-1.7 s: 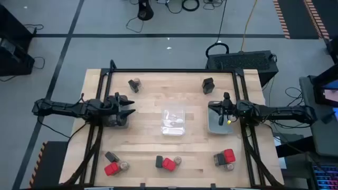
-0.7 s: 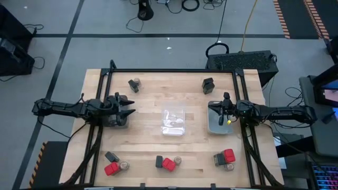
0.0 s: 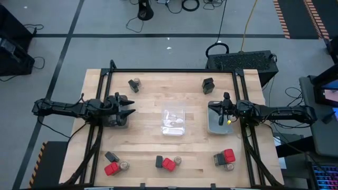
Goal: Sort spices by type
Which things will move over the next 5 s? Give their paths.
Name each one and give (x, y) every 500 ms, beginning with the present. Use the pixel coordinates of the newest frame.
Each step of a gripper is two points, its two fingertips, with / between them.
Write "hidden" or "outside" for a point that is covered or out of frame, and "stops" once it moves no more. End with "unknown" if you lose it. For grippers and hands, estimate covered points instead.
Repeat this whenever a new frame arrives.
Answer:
robot's left gripper: (135, 103)/(136, 110) (135, 103)/(136, 110) (135, 103)/(136, 110) (135, 103)/(136, 110) (135, 103)/(136, 110) (135, 102)/(136, 109) (130, 92)/(133, 100) (129, 90)/(131, 99) (146, 91)/(149, 100) (152, 97)/(154, 105) (152, 98)/(154, 106)
robot's right gripper: (208, 106)/(208, 106) (208, 106)/(208, 106) (208, 106)/(208, 106) (208, 105)/(208, 105) (209, 99)/(209, 99) (209, 97)/(210, 92) (210, 96)/(211, 90) (211, 95)/(211, 89) (208, 85)/(209, 79) (208, 84)/(209, 78) (211, 88)/(209, 82)

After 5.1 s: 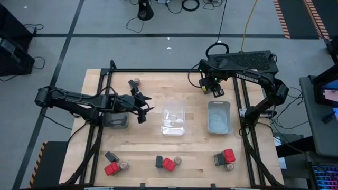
black spice box: (209, 88) (209, 88) (209, 88) (209, 88) (209, 88) (209, 88) (209, 87) hidden hidden (219, 106) (219, 107)
robot's right gripper: (211, 88)/(209, 83) (211, 88)/(208, 81) (212, 91)/(209, 83) (212, 91)/(209, 84) (214, 93)/(211, 86) (214, 91)/(212, 88) (212, 88)/(211, 85) (219, 95)/(218, 91) (219, 103)/(218, 99) (224, 107)/(224, 103) (227, 110)/(226, 106)

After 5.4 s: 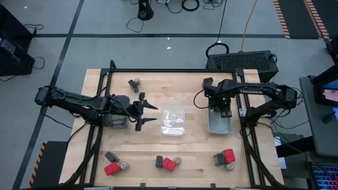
robot's left gripper: (158, 109)/(157, 119) (158, 110)/(157, 120) (158, 110)/(157, 120) (158, 109)/(157, 119) (149, 102)/(150, 111) (139, 98)/(140, 107) (139, 98)/(140, 107) (139, 98)/(140, 107) (140, 100)/(141, 109) (143, 106)/(143, 115) (144, 106)/(144, 115)
robot's right gripper: (224, 109)/(224, 105) (224, 109)/(224, 105) (227, 110)/(226, 104) (223, 102)/(222, 95) (200, 85)/(200, 78) (183, 84)/(184, 77) (171, 116)/(171, 110) (189, 149)/(188, 142) (195, 154)/(196, 147) (212, 156)/(216, 150) (221, 157)/(226, 151)

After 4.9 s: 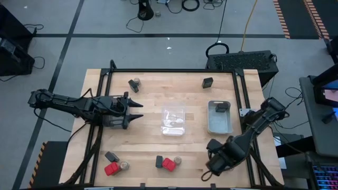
black spice box: hidden (219, 159) (219, 159) hidden hidden hidden hidden hidden hidden (212, 135) (220, 121)
robot's right gripper: (220, 160)/(225, 154) (223, 147)/(229, 143) (222, 148)/(229, 144) (218, 154)/(224, 150) (218, 158)/(224, 155) (217, 160)/(223, 157) (216, 162)/(222, 158) (216, 161)/(219, 158) (207, 148)/(210, 145) (212, 124)/(213, 120) (224, 112)/(224, 108)

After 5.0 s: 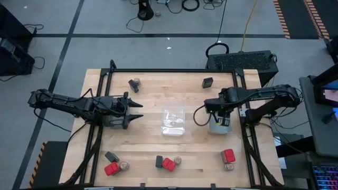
robot's right gripper: (224, 112)/(224, 108) (228, 114)/(228, 110) (226, 114)/(226, 110) (224, 114)/(223, 110) (225, 114)/(225, 110) (226, 114)/(225, 107) (226, 114)/(225, 107) (229, 131)/(229, 124) (229, 137)/(228, 130) (231, 136)/(230, 129) (229, 134)/(229, 132)

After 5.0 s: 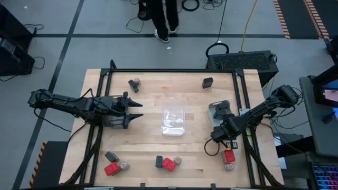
black spice box: (222, 108) (227, 109) (231, 111) (228, 111) (227, 111) (227, 111) (227, 111) hidden hidden hidden hidden
robot's right gripper: (229, 134)/(229, 132) (227, 134)/(227, 134) (227, 136)/(227, 135) (229, 138)/(229, 138) (228, 137)/(228, 136) (229, 138)/(229, 134) (227, 125)/(227, 123) (226, 121)/(226, 121) (228, 117)/(228, 117) (232, 115)/(232, 115) (233, 118)/(233, 118)

